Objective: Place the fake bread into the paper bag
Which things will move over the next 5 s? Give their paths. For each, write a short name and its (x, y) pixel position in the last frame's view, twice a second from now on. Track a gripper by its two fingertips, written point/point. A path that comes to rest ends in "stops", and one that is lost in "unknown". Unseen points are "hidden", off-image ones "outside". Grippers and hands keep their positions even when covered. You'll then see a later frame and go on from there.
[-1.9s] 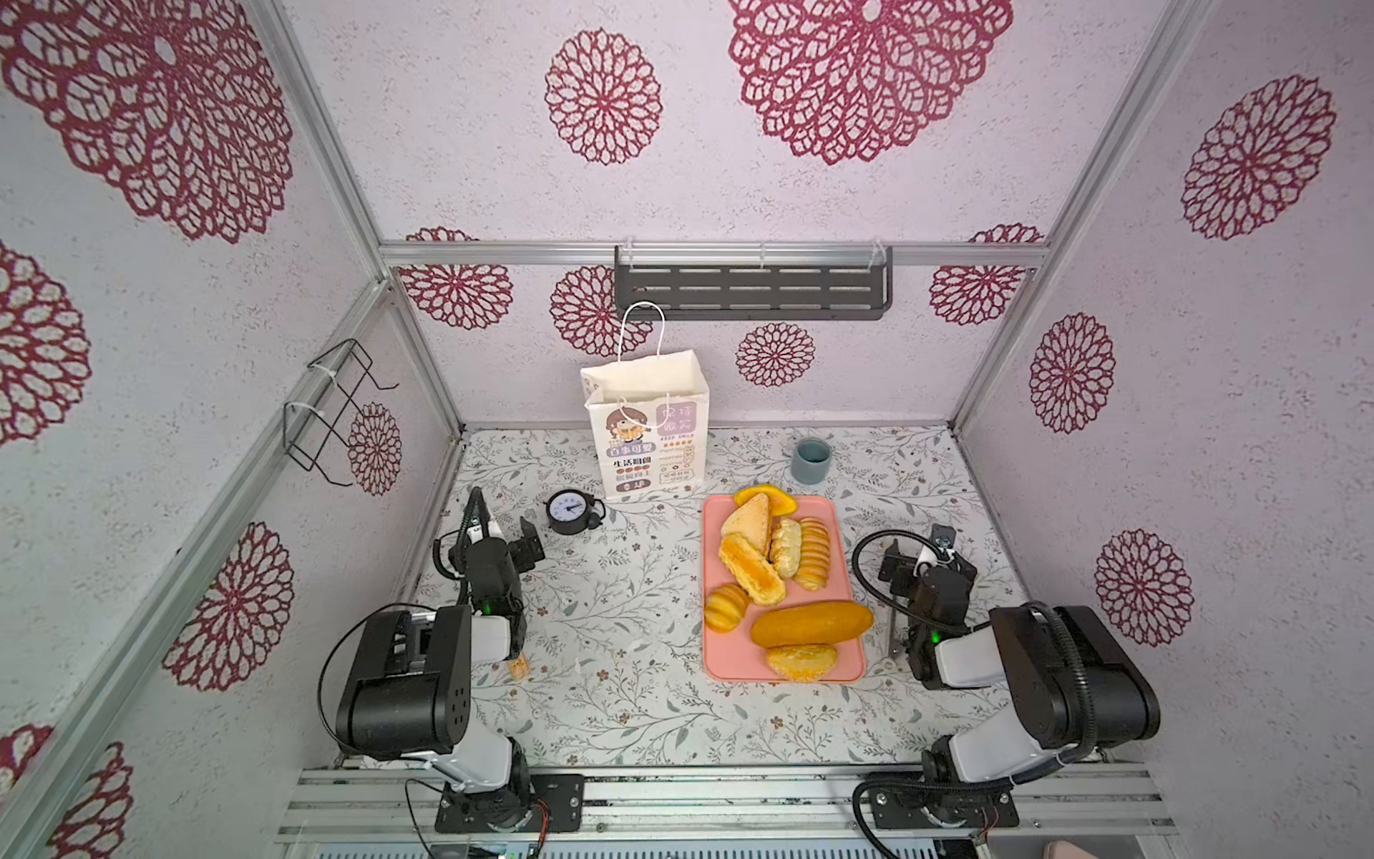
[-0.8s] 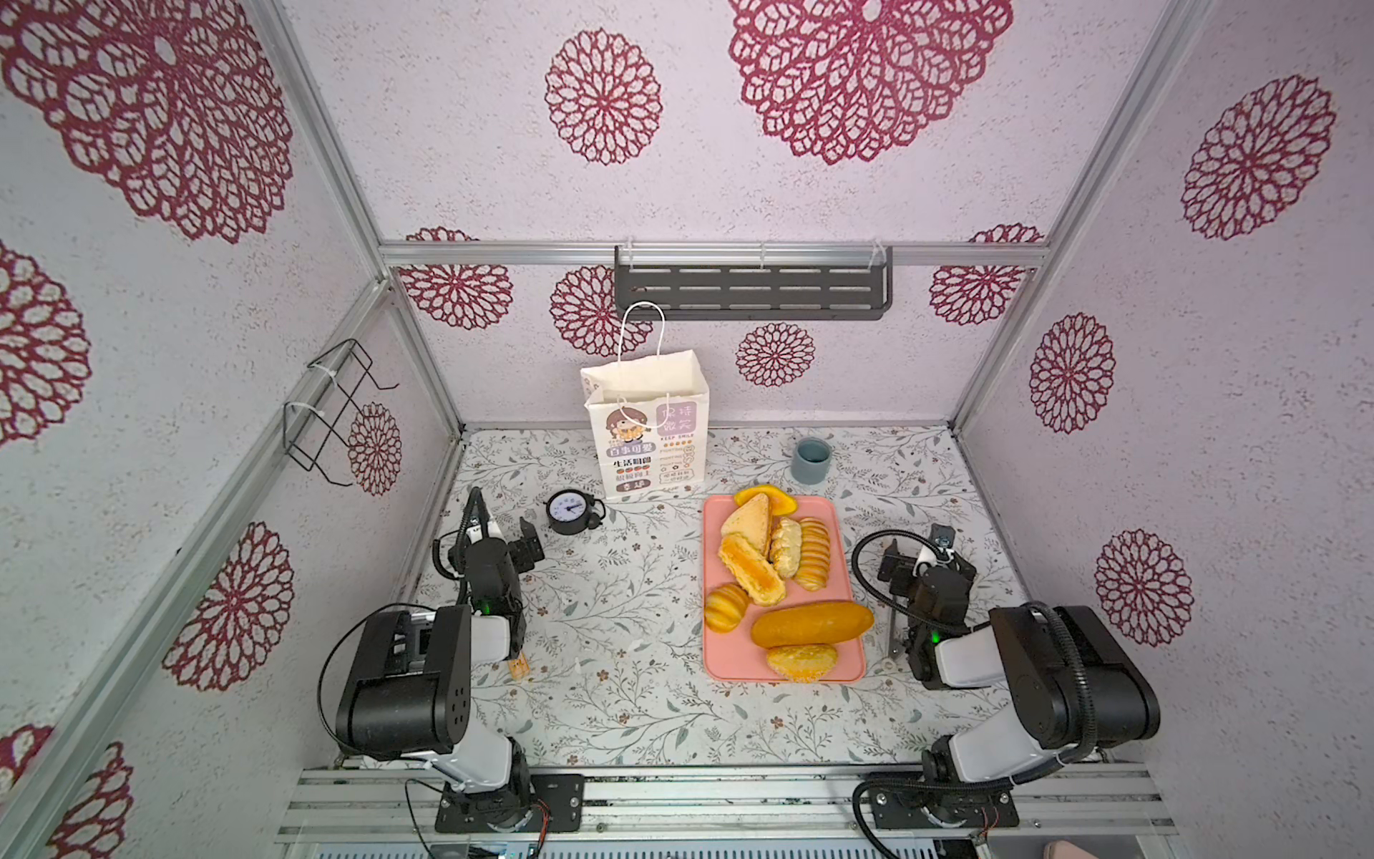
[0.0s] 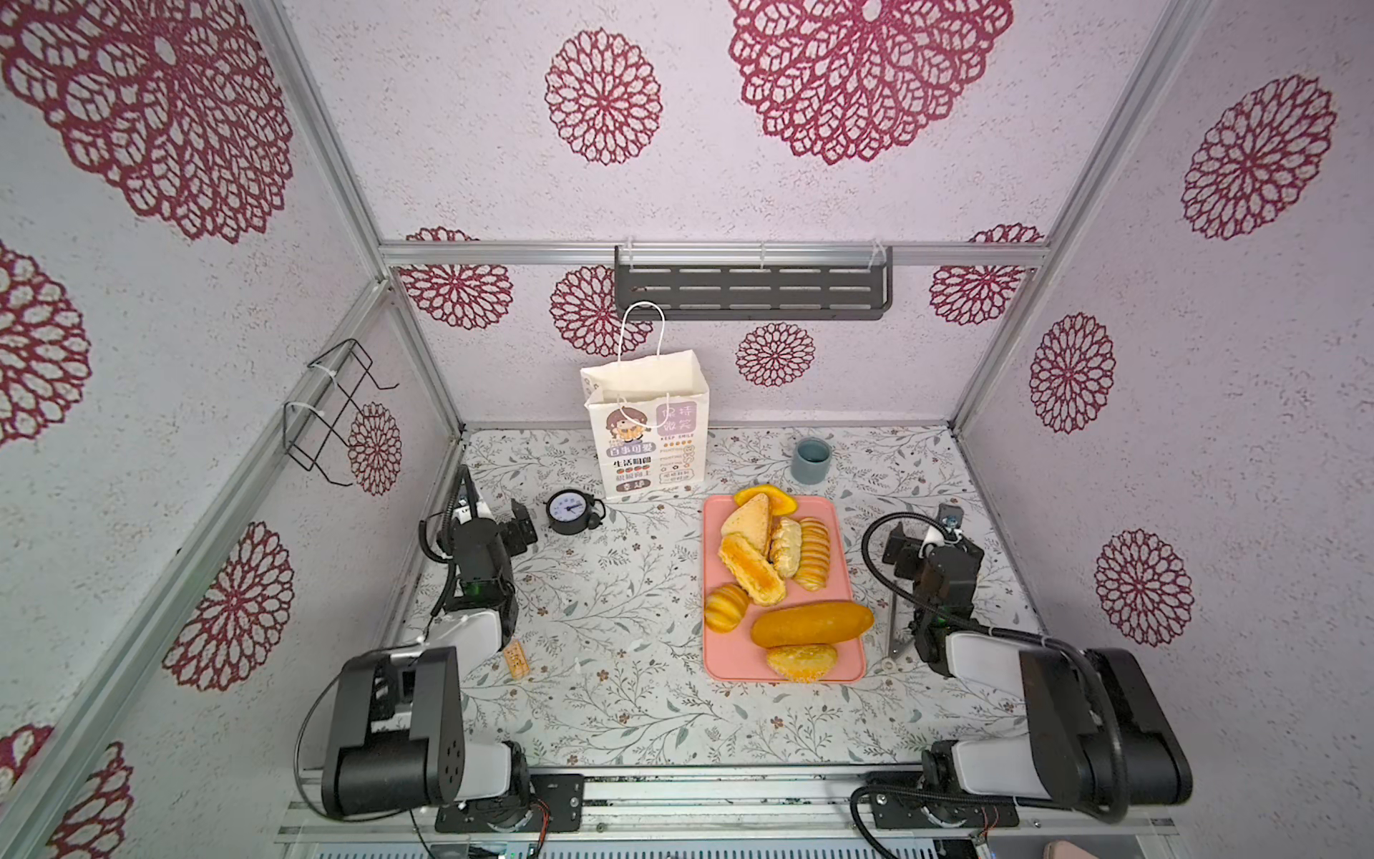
white paper bag: (648, 425) (648, 425) (648, 425) (648, 425) (648, 425) (649, 425) (653, 428) (647, 436) (637, 481) (635, 569) (627, 612)
robot's left gripper: (455, 521)/(511, 502) (403, 430)/(461, 395) (513, 374)/(570, 356) (565, 408)/(612, 397) (576, 393)/(607, 382) (585, 398)/(607, 391) (600, 398)/(602, 397) (595, 367)/(597, 366) (586, 412)/(587, 412) (580, 510)/(581, 509) (576, 537)/(589, 529)
robot's right gripper: (902, 525)/(959, 536) (918, 482)/(957, 496) (833, 496)/(873, 504) (818, 525)/(856, 532) (820, 533)/(857, 542) (824, 530)/(861, 539) (830, 530)/(864, 539) (830, 531)/(859, 540) (819, 531)/(848, 540) (770, 524)/(794, 530) (739, 534)/(761, 537)

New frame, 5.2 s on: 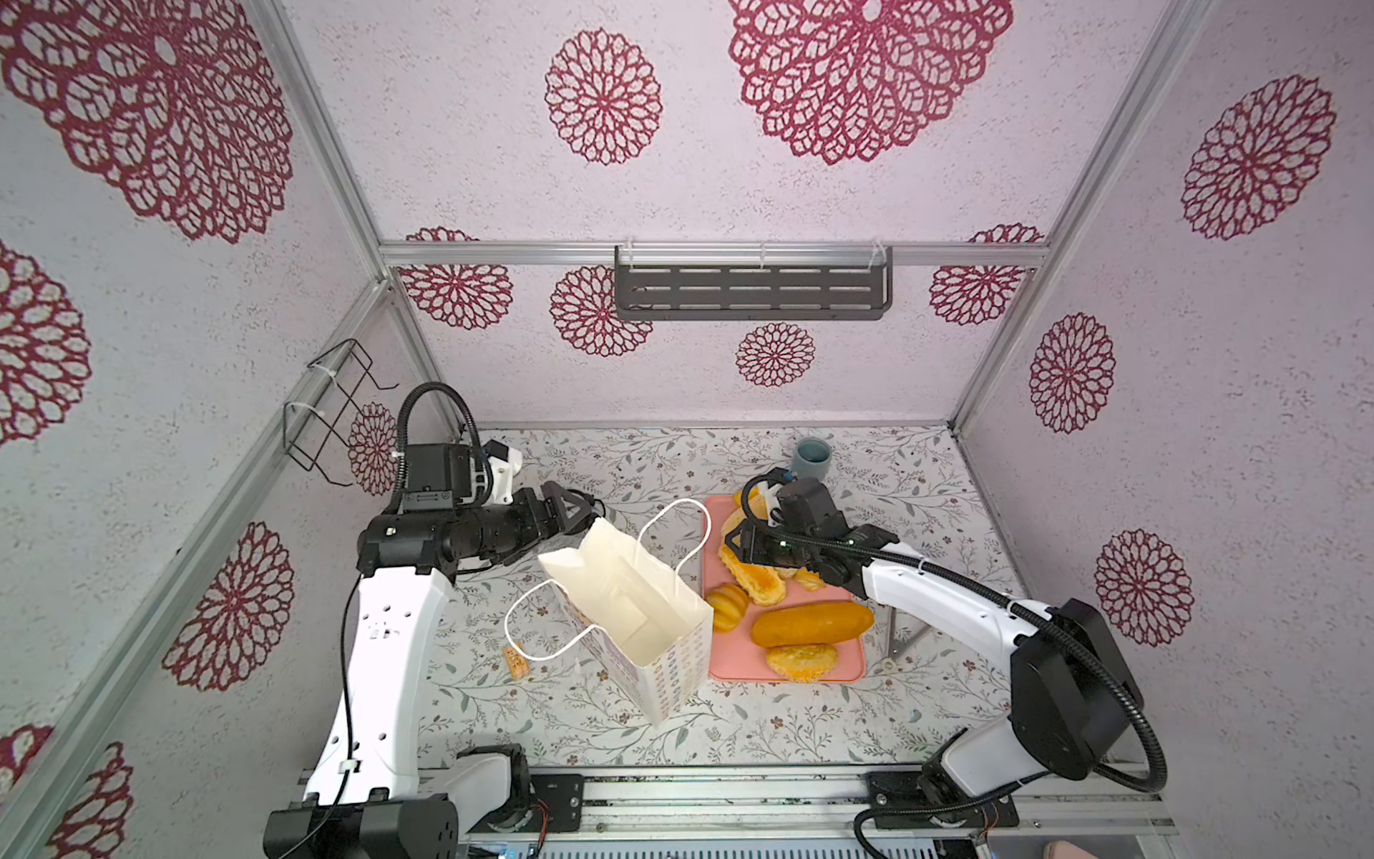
white paper bag: (635, 614) (635, 614) (635, 614) (635, 614) (633, 614) (633, 599) (629, 580) stops
robot's left gripper: (548, 531)/(587, 506) (481, 542)/(536, 511) (510, 590)/(561, 555) (549, 616)/(598, 581) (569, 601)/(581, 593) (577, 568)/(580, 567) (575, 547)/(578, 546) (545, 551)/(595, 531) (506, 525)/(566, 501) (482, 507)/(549, 485) (492, 512)/(558, 493)
robot's right gripper: (726, 541)/(746, 544) (710, 562)/(736, 564) (728, 552)/(758, 552) (740, 560)/(771, 561) (749, 557)/(781, 558) (757, 559)/(789, 560) (776, 563)/(829, 571) (821, 554)/(874, 575) (863, 558)/(917, 579) (905, 593)/(956, 626) (894, 612)/(938, 644)

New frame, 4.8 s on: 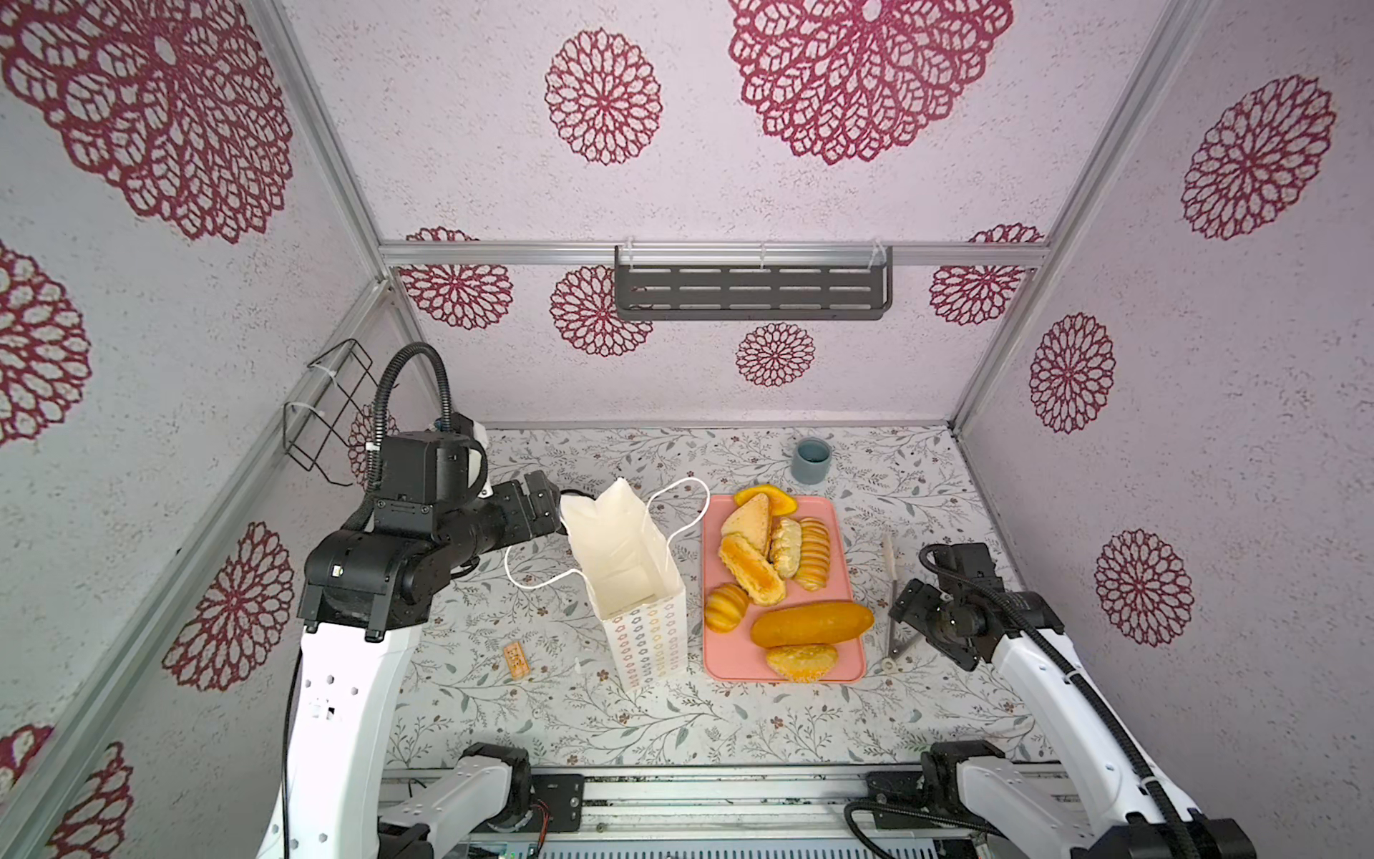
white-tipped metal tongs: (906, 603) (906, 603) (906, 603) (905, 586) (900, 575) (900, 567) (900, 556) (877, 542) (849, 553) (841, 565) (833, 563)
robot's left gripper: (492, 513)/(558, 493) (481, 518)/(544, 496) (475, 534)/(532, 504) (483, 536)/(535, 504) (484, 534)/(536, 501) (485, 534)/(536, 501) (476, 539)/(530, 506) (487, 548)/(550, 522) (492, 575)/(555, 549) (495, 602)/(556, 573) (534, 579)/(560, 562)
robot's right gripper: (901, 611)/(946, 644) (889, 617)/(932, 648) (892, 622)/(928, 649) (899, 596)/(923, 607) (884, 583)/(933, 600) (891, 578)/(927, 590) (906, 575)/(924, 582) (869, 545)/(882, 548) (845, 579)/(859, 580) (833, 585)/(848, 585) (835, 592)/(853, 591)

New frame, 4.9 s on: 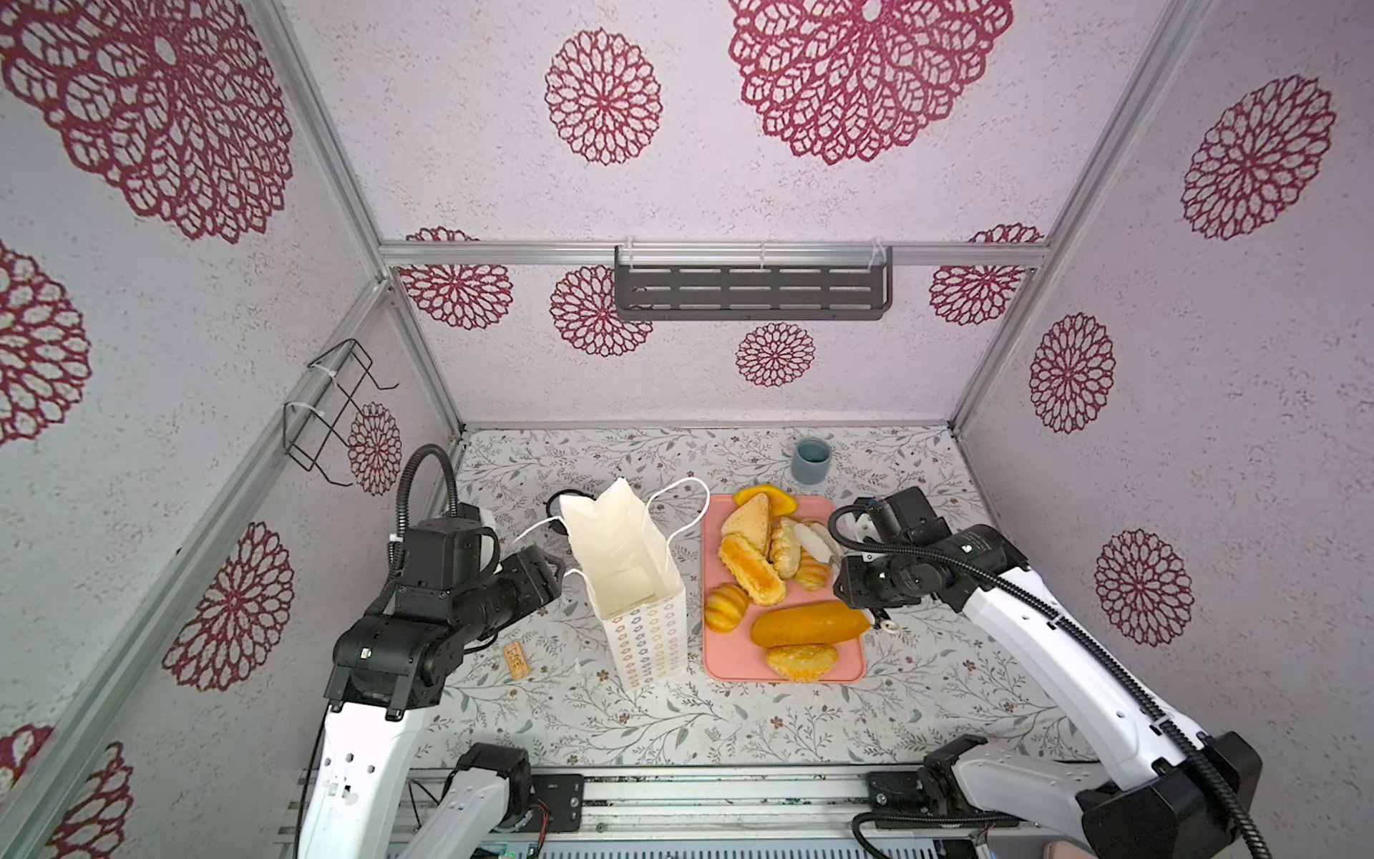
white-tipped metal tongs: (835, 565) (819, 553) (803, 541) (793, 522) (785, 513) (781, 511) (780, 511) (782, 509) (794, 501) (816, 478) (829, 425)
triangular bread: (747, 522) (747, 522) (747, 522) (747, 522) (747, 522) (747, 522) (747, 522) (747, 521) (750, 515) (765, 485) (761, 408)
robot's left gripper: (530, 585)/(564, 564) (546, 544)/(549, 543) (535, 526)/(537, 525) (504, 537)/(555, 510) (505, 555)/(557, 525) (505, 559)/(556, 529) (503, 559)/(555, 529) (503, 559)/(555, 530) (508, 556)/(559, 526) (512, 544)/(560, 512) (521, 536)/(553, 512)
robot's right gripper: (836, 592)/(853, 591) (824, 579)/(842, 579) (804, 559)/(825, 558) (795, 537)/(821, 537) (786, 528)/(812, 528) (783, 525)/(807, 526) (778, 525)/(799, 526) (782, 527)/(793, 527) (791, 521)/(803, 522) (808, 503)/(820, 504) (829, 437)/(842, 439)

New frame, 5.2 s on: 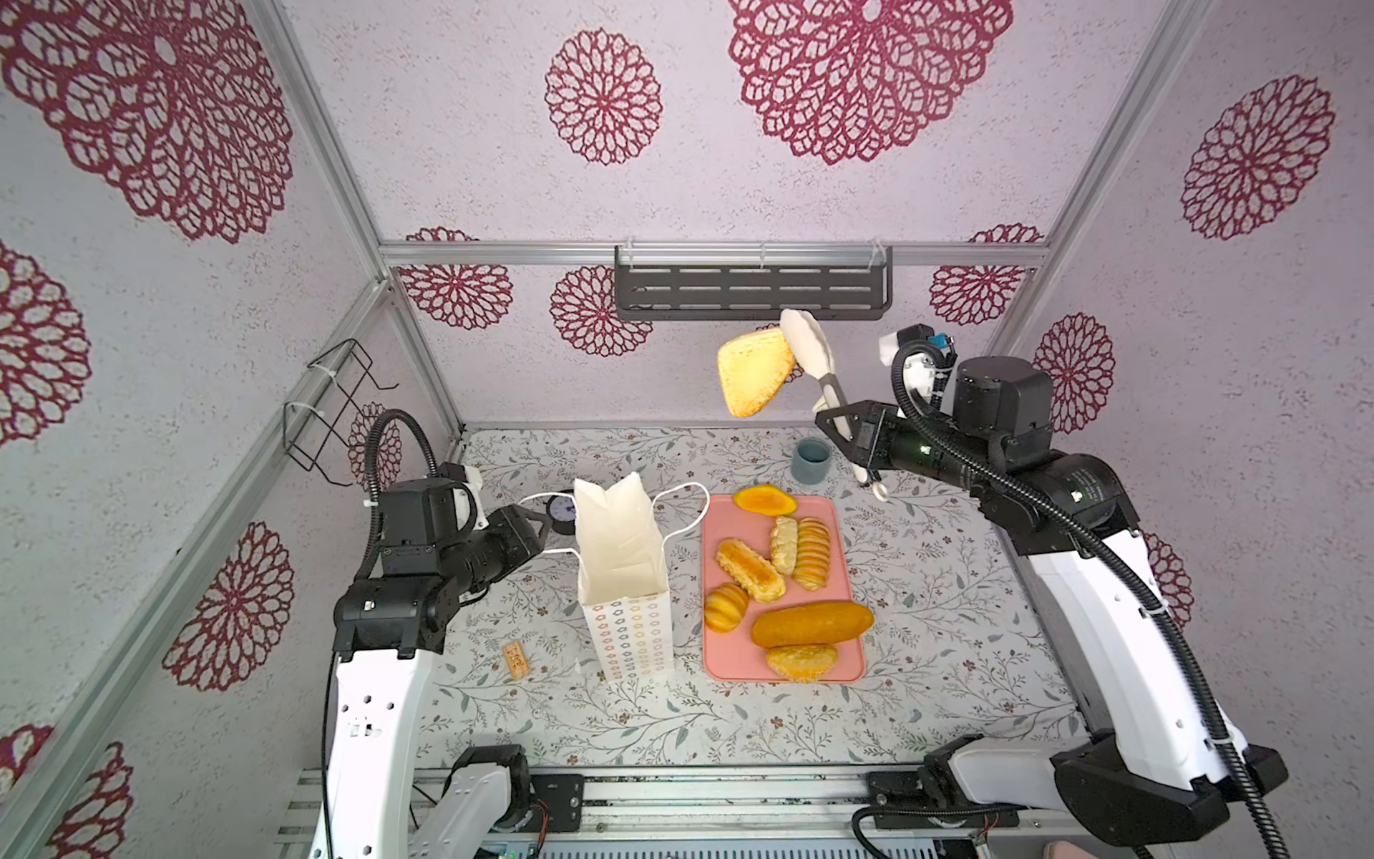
white-tipped metal tongs: (831, 399) (700, 457) (695, 497) (693, 533) (726, 508) (758, 483) (843, 494) (829, 540) (814, 553) stops
triangular bread: (754, 369) (616, 457) (618, 499) (621, 538) (626, 551) (631, 565) stops
robot's right gripper: (816, 418)/(827, 420) (702, 489)/(711, 486) (694, 547)/(705, 540) (691, 560)/(706, 552) (688, 558)/(713, 545) (752, 503)/(778, 494) (839, 515)/(865, 516) (826, 570)/(850, 572) (813, 578)/(837, 579) (805, 577)/(828, 579) (800, 573)/(822, 575)

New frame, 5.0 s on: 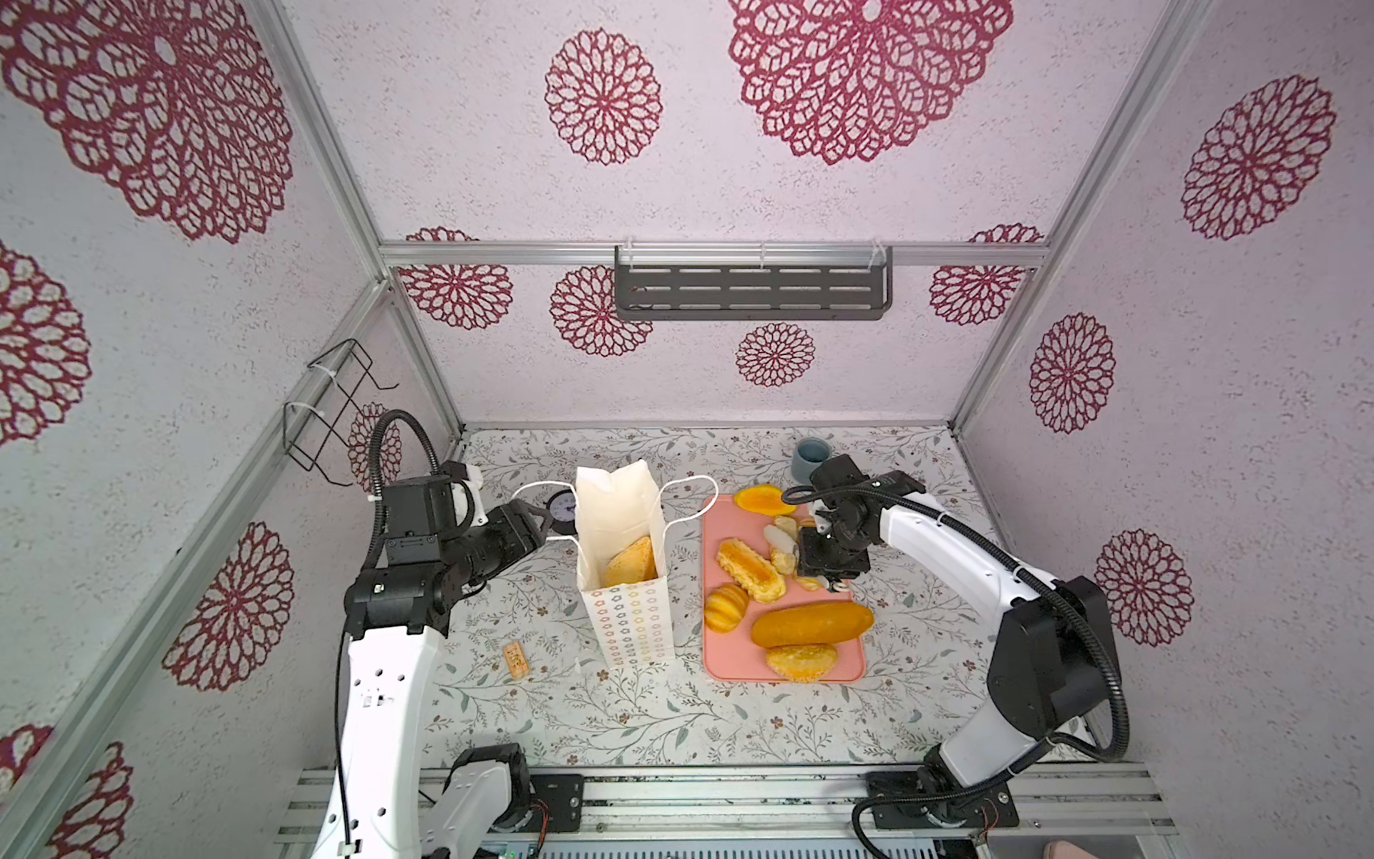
white-tipped metal tongs: (805, 552) (805, 550) (809, 535) (816, 515) (822, 462) (727, 482) (691, 515) (687, 528) (685, 524) (827, 468) (850, 533)
small pale bread roll: (781, 545) (779, 543) (784, 524) (786, 492) (775, 410) (658, 439) (632, 486) (635, 507) (618, 576) stops
robot's right gripper: (801, 573)/(823, 575) (802, 569)/(816, 570) (805, 555)/(818, 557) (811, 535)/(823, 537) (811, 477)/(822, 478) (721, 495)/(729, 493) (694, 545)/(705, 541) (689, 554)/(708, 546) (689, 548)/(709, 540) (810, 488)/(831, 487) (850, 566)/(871, 571)

